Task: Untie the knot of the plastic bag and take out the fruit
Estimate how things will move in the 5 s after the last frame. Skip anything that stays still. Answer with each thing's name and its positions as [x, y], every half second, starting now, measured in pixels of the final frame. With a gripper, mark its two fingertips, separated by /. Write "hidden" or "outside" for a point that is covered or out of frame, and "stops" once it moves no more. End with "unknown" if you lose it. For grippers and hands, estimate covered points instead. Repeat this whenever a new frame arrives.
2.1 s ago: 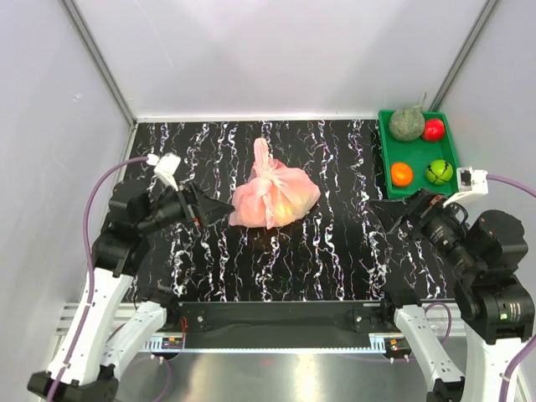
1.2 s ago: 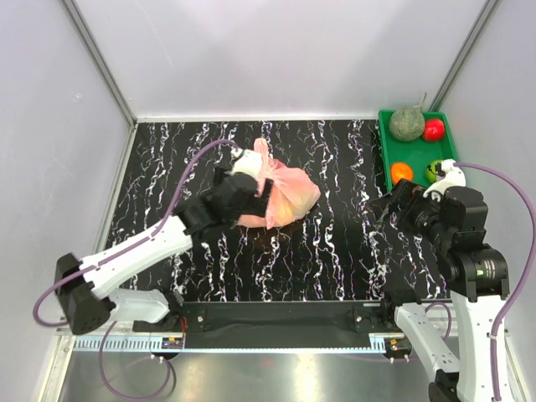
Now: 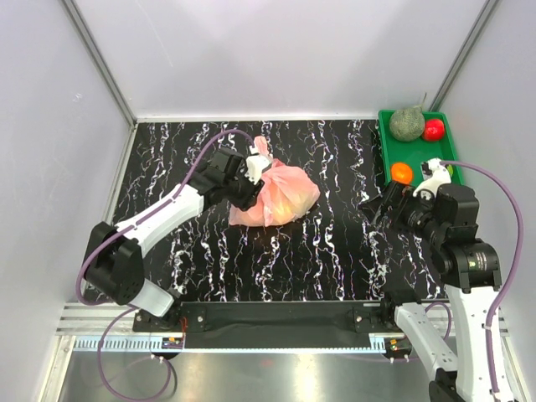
yellow pear: [281, 209] [280, 209] [279, 210] [275, 211] [269, 209] [263, 202] [265, 209] [265, 211] [265, 211] [265, 212] [267, 215]
green pear: [296, 201] [296, 201] [295, 202] [294, 206] [291, 208] [287, 208] [288, 215] stops
robot's left gripper: [249, 196]/[256, 203] [253, 202]/[253, 202] [249, 199]/[249, 199] [245, 196]/[245, 196] [238, 190]/[238, 190] [222, 177]/[222, 177] [220, 178]/[233, 182] [237, 174]/[249, 184] [250, 184]/[253, 187] [250, 181]/[250, 181] [226, 171]/[226, 171]
robot's right gripper: [360, 205]/[386, 211] [323, 177]/[350, 181] [297, 179]/[319, 167] [271, 179]/[289, 162] [281, 179]/[281, 179] [308, 172]/[308, 172] [307, 186]/[320, 186] [292, 185]/[314, 174] [288, 178]/[307, 164] [288, 179]/[295, 174] [317, 177]/[317, 177]

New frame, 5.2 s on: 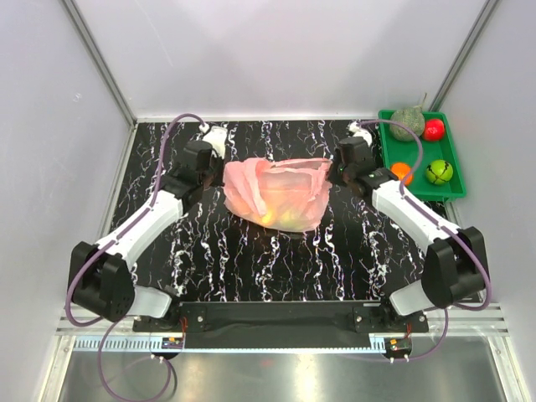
pink plastic bag: [277, 193] [277, 192] [277, 192] [277, 191] [277, 191] [277, 191] [277, 195] [274, 207] [273, 219] [274, 224] [274, 224]
yellow pear: [267, 216] [267, 216] [267, 216] [267, 216] [267, 216] [266, 216] [267, 222] [270, 233] [269, 240] [267, 245] [267, 245]
green pear: [290, 217] [290, 217] [290, 217] [290, 217] [290, 217] [290, 218] [291, 222] [292, 230] [289, 239] [287, 245] [287, 245]
yellow lemon: [275, 199] [275, 199] [275, 199] [275, 199] [275, 199] [274, 199] [273, 202] [273, 209] [274, 214] [276, 219] [276, 219]
orange: [298, 198] [298, 198] [298, 198] [298, 198] [298, 198] [298, 198] [298, 199] [298, 205] [298, 218] [300, 226] [300, 226]
yellow-orange fruit: [241, 205] [241, 205] hidden hidden hidden [243, 207] [243, 214] [245, 224] [247, 227] stops
robot's left gripper: [221, 170]/[221, 170] [204, 162]/[232, 164] [241, 187]/[266, 190] [240, 210]/[267, 204] [257, 196]/[276, 190] [261, 165]/[261, 165] [259, 163]/[259, 163] [253, 164]/[253, 164] [243, 173]/[241, 169] [258, 155]/[262, 160] [317, 180]/[317, 180]
robot's right gripper: [330, 173]/[330, 173] [321, 174]/[341, 181] [328, 156]/[352, 157] [321, 162]/[344, 160] [322, 167]/[345, 164] [312, 168]/[324, 165] [298, 152]/[301, 152] [293, 186]/[294, 186] [296, 254]/[296, 253] [298, 249]/[298, 249] [300, 247]/[300, 247]

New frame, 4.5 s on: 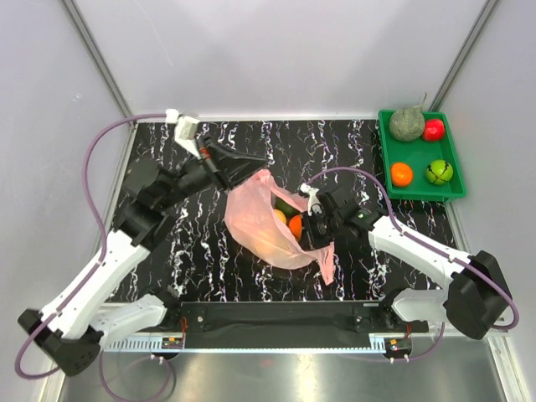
pink plastic bag: [274, 224] [274, 224] [276, 225] [279, 231] [284, 240] [285, 239] [280, 232] [283, 234] [283, 234] [282, 234] [276, 233]
orange: [300, 226] [300, 226] [300, 226] [299, 226] [298, 228] [297, 226] [293, 218] stops
robot's left gripper: [268, 158]/[268, 159] [320, 179]/[320, 179] [292, 195]/[292, 195] [268, 244]/[268, 244] [273, 284]/[273, 284] [267, 290]/[267, 290] [272, 284]/[272, 284] [279, 259]/[279, 259] [280, 231]/[280, 231] [289, 237]/[289, 237] [288, 269]/[288, 269]
robot's right gripper: [298, 249]/[298, 249] [300, 246]/[300, 246] [301, 245]/[301, 245] [304, 241]/[304, 241] [317, 229]/[319, 229] [323, 220]/[328, 220] [305, 195]/[312, 195] [288, 222]/[294, 221] [279, 215]/[286, 214] [278, 214]/[285, 213] [270, 200]/[277, 199]

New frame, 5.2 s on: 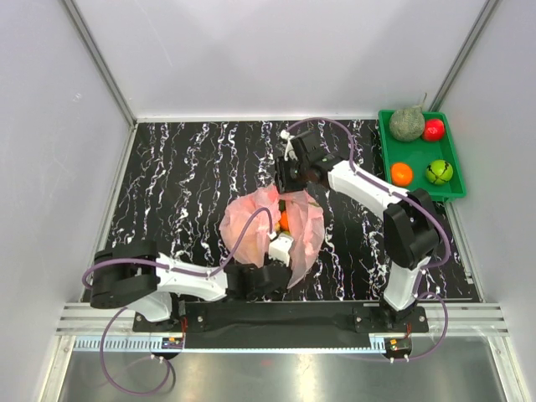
pink plastic bag: [273, 233] [280, 209] [285, 217] [286, 219] [284, 221] [277, 224] [279, 232] [276, 231] [272, 232] [274, 230] [281, 230]
yellow pear: hidden hidden [271, 240] [271, 240] [269, 240] [265, 241] [261, 242] [259, 243] [258, 245] [259, 241] [280, 213]
orange: [290, 220] [291, 207] [294, 209] [294, 209] [294, 209] [292, 210] hidden hidden [289, 215] [292, 214] hidden
dark green avocado: [281, 206] hidden [276, 194] hidden [277, 196] hidden hidden hidden hidden hidden hidden
robot's left gripper: [293, 271]/[293, 271] [293, 222]/[293, 222] [281, 206]/[286, 207] [274, 204]/[287, 207] [246, 217]/[268, 222] [243, 233]/[243, 233] [248, 242]/[248, 242] [242, 246]/[242, 246] [237, 250]/[237, 250] [237, 250]/[237, 250] [244, 240]/[244, 240]
robot's right gripper: [272, 192]/[280, 191] [278, 169]/[286, 168] [293, 207]/[304, 206] [295, 215]/[308, 214] [294, 215]/[310, 214] [288, 221]/[304, 218] [269, 235]/[281, 229] [253, 245]/[271, 232] [249, 250]/[267, 235] [254, 251]/[271, 238] [262, 216]/[282, 202]

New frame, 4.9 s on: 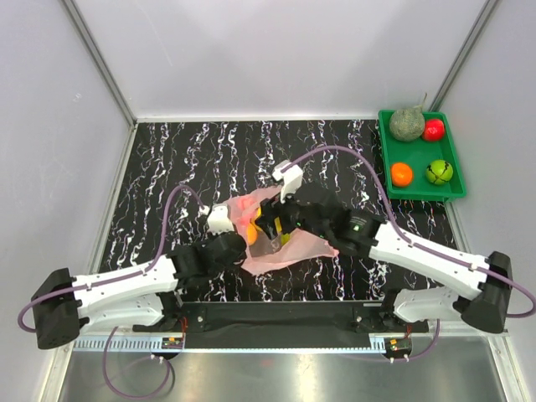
pink plastic bag: [280, 231] [293, 226] [300, 222] [295, 224] [292, 227] [290, 231] [294, 232] [301, 234] stops
yellow pear: [269, 219] [353, 172] [398, 147] [423, 148] [430, 153] stops
green pear: [286, 236] [294, 235] [300, 233] [300, 231] [299, 232] [298, 233] hidden hidden hidden [311, 236] [301, 222]
yellow lemon: hidden hidden [276, 219] [276, 220] [274, 221] [272, 222] [279, 226] [288, 228] [292, 230] stops
orange: hidden hidden [299, 210] [299, 210] hidden hidden hidden hidden hidden hidden [318, 224]
yellow-orange fruit: [250, 234] hidden hidden hidden hidden [259, 238] [264, 238] [271, 238] stops
robot's left gripper: [242, 242]/[242, 242] [260, 234]/[260, 234] [272, 237]/[272, 237] [267, 244]/[267, 244] [265, 244]/[265, 244] [261, 248]/[261, 248] [257, 250]/[257, 250] [261, 251]/[261, 251] [266, 247]/[266, 247] [264, 244]/[264, 244] [262, 242]/[262, 242]
robot's right gripper: [257, 220]/[277, 206] [362, 145]/[387, 152] [399, 132]/[423, 146] [373, 129]/[401, 140] [302, 211]/[320, 205] [276, 225]/[289, 218] [285, 239]/[302, 229] [306, 238]/[332, 227] [311, 254]/[338, 247] [308, 250]/[330, 245] [285, 215]/[307, 211]

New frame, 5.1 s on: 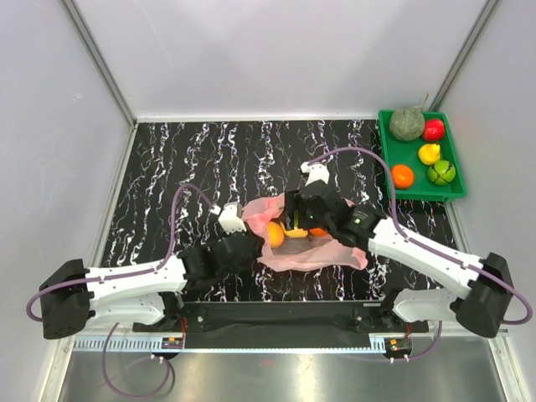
green pear: [299, 218] [349, 154] hidden [415, 165] stops
yellow lemon: [294, 227] [291, 222] [291, 222] [291, 222] [291, 222] [291, 222] [288, 224] [285, 227] [281, 226] [280, 224] [288, 221]
orange: [318, 224] [318, 223] [318, 223] [318, 223] [318, 223] [318, 224] hidden [315, 218] [312, 215] [311, 214] hidden
robot's right gripper: [283, 216]/[306, 211] [337, 146]/[361, 152] [404, 115]/[425, 130] [406, 115]/[431, 132] [321, 186]/[342, 180] [291, 226]/[310, 218] [290, 244]/[310, 235] [282, 235]/[306, 222] [275, 233]/[298, 220] [275, 221]/[291, 213] [281, 225]/[299, 215]

